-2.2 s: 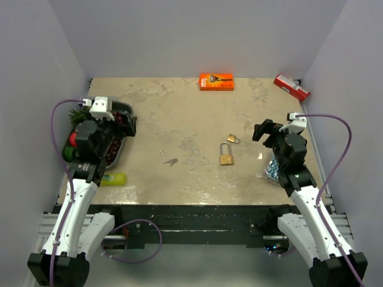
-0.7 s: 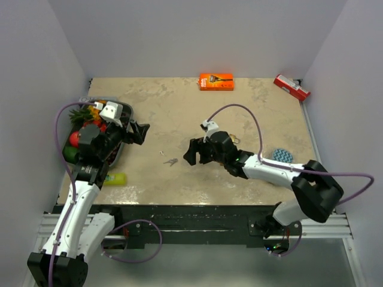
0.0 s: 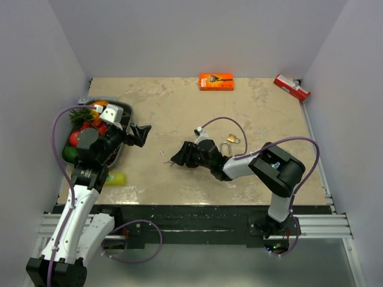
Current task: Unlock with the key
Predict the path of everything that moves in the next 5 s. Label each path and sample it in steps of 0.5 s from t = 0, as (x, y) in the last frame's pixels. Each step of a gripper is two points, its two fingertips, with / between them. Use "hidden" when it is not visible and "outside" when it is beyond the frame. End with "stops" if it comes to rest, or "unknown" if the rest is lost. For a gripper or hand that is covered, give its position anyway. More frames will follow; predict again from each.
small bunch of metal keys: (171, 162) (171, 162) (171, 162) (169, 162) (169, 161) (172, 156) (179, 152) (186, 153) (187, 158) (186, 162) (187, 163)
robot's left gripper: (130, 117)/(150, 125) (131, 117)/(151, 126) (131, 117)/(151, 126) (132, 117)/(152, 126) (132, 117)/(152, 126) (138, 118)/(156, 129) (156, 125)/(168, 142) (170, 137)/(175, 153) (181, 150)/(182, 160) (185, 157)/(185, 161) (186, 159)/(186, 160)
robot's right gripper: (171, 159)/(179, 160) (172, 160)/(178, 162) (171, 159)/(176, 161) (172, 158)/(173, 159) (173, 159)/(173, 159) (172, 155)/(172, 155) (186, 145)/(186, 145) (187, 151)/(187, 151) (188, 155)/(188, 155) (186, 159)/(186, 159) (187, 161)/(187, 161)

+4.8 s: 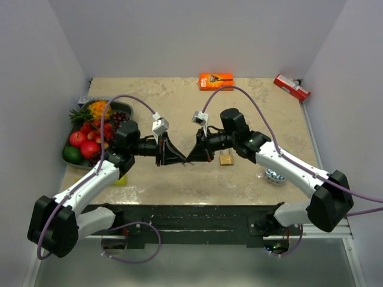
small bunch of metal keys: (187, 163) (187, 164) (186, 156) (184, 150) (184, 150) (185, 151) (190, 157) (190, 170) (190, 175) (190, 175) (190, 165)
robot's left gripper: (186, 158)/(186, 160) (186, 159)/(186, 159) (185, 152)/(185, 152) (182, 146)/(182, 146) (182, 146)/(182, 146) (181, 142)/(185, 153) (182, 147)/(186, 160) (190, 164)/(190, 172) (191, 169)/(191, 174) (191, 171)/(191, 172) (192, 159)/(192, 159)
robot's right gripper: (186, 160)/(186, 160) (187, 161)/(187, 161) (185, 160)/(189, 152) (186, 154)/(189, 149) (189, 151)/(189, 150) (190, 151)/(190, 151) (195, 158)/(195, 158) (196, 169)/(196, 169) (196, 170)/(196, 170) (196, 172)/(196, 172) (191, 165)/(197, 157)

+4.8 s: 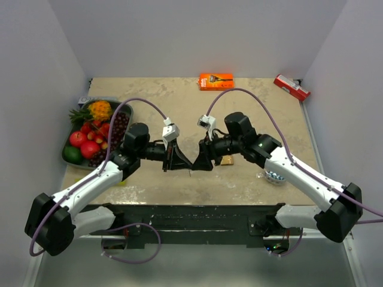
small bunch of metal keys: (190, 170) (190, 154) (190, 152) (190, 153) (191, 154) (190, 158) (190, 163) (190, 165) stops
robot's left gripper: (192, 166)/(193, 166) (189, 153)/(189, 153) (189, 150)/(189, 150) (190, 150)/(190, 150) (191, 150)/(191, 150) (189, 147)/(194, 158) (188, 151)/(192, 161) (191, 157)/(192, 161) (192, 159)/(192, 162) stops
robot's right gripper: (192, 168)/(196, 161) (197, 160)/(204, 153) (195, 144)/(199, 141) (193, 144)/(194, 143) (192, 145)/(192, 145) (189, 141)/(189, 141) (189, 155)/(189, 155) stops

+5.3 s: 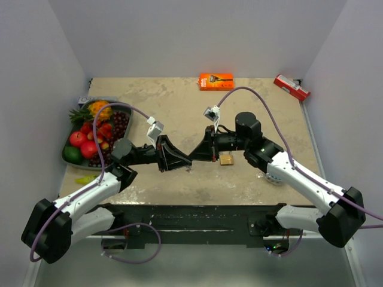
small bunch of metal keys: (189, 166) (192, 162) (193, 161) (192, 161) (193, 164) (191, 158) (188, 151) (188, 151) (188, 152) (194, 145) (207, 134)
robot's left gripper: (192, 160)/(192, 163) (191, 161)/(191, 161) (192, 159)/(192, 165) (193, 156)/(193, 162) (193, 158)/(193, 158) (191, 154)/(191, 154) (187, 148)/(187, 148) (187, 148)/(187, 148) (188, 148)/(188, 148) (187, 147)/(187, 147) (182, 143)/(191, 151)
robot's right gripper: (188, 156)/(188, 156) (191, 149)/(191, 149) (192, 150)/(192, 150) (192, 152)/(192, 152) (193, 153)/(193, 153) (193, 160)/(195, 154) (194, 161)/(196, 154) (190, 156)/(191, 153) (188, 153)/(188, 152) (188, 152)/(188, 152) (209, 133)/(209, 133)

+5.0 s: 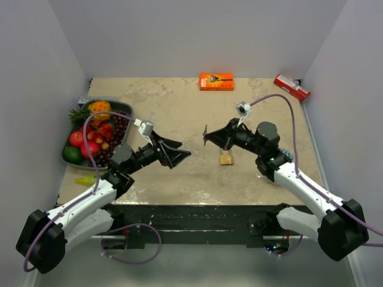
small bunch of metal keys: (205, 135) (243, 114) (253, 117) (257, 120) (254, 121) (251, 124) (250, 124) (240, 132) (215, 155) (198, 174) (193, 173)
large brass padlock: (226, 155) (226, 155) hidden hidden hidden hidden hidden hidden (200, 158) (196, 161) (194, 158)
robot's left gripper: (182, 143)/(190, 152) (202, 155)/(218, 160) (215, 160)/(232, 164) (219, 157)/(234, 161) (217, 157)/(229, 163) (197, 156)/(209, 160) (194, 154)/(208, 159) (196, 154)/(208, 158) (193, 157)/(204, 159) (192, 161)/(202, 161) (187, 158)/(198, 157)
robot's right gripper: (206, 135)/(206, 135) (242, 116)/(242, 116) (254, 117)/(254, 117) (256, 120)/(256, 120) (256, 120)/(256, 120) (251, 124)/(251, 124) (249, 125)/(249, 125) (247, 127)/(247, 127) (215, 159)/(215, 159) (198, 175)/(198, 175) (194, 178)/(194, 178)

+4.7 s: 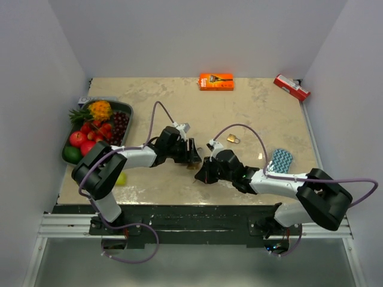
small bunch of metal keys: (196, 177) (190, 170) (188, 166) (187, 166) (190, 169) (189, 171) (187, 169) (188, 168) stops
large brass padlock: (195, 160) (193, 157) (192, 155) (192, 155) (189, 152) (188, 151) (189, 150) (189, 149) (189, 149) (188, 150) (186, 150)
robot's left gripper: (191, 160)/(201, 159) (187, 156)/(198, 156) (188, 155)/(198, 155) (188, 156)/(199, 156) (185, 153)/(195, 152) (184, 151)/(194, 150) (185, 151)/(195, 150) (185, 150)/(195, 149) (185, 150)/(195, 149) (185, 152)/(194, 150) (182, 153)/(191, 151)
robot's right gripper: (195, 177)/(195, 177) (190, 174)/(190, 174) (187, 169)/(187, 169) (187, 168)/(187, 168) (191, 172)/(191, 172) (187, 171)/(187, 171) (188, 168)/(188, 168) (188, 167)/(188, 167) (189, 166)/(189, 166) stops

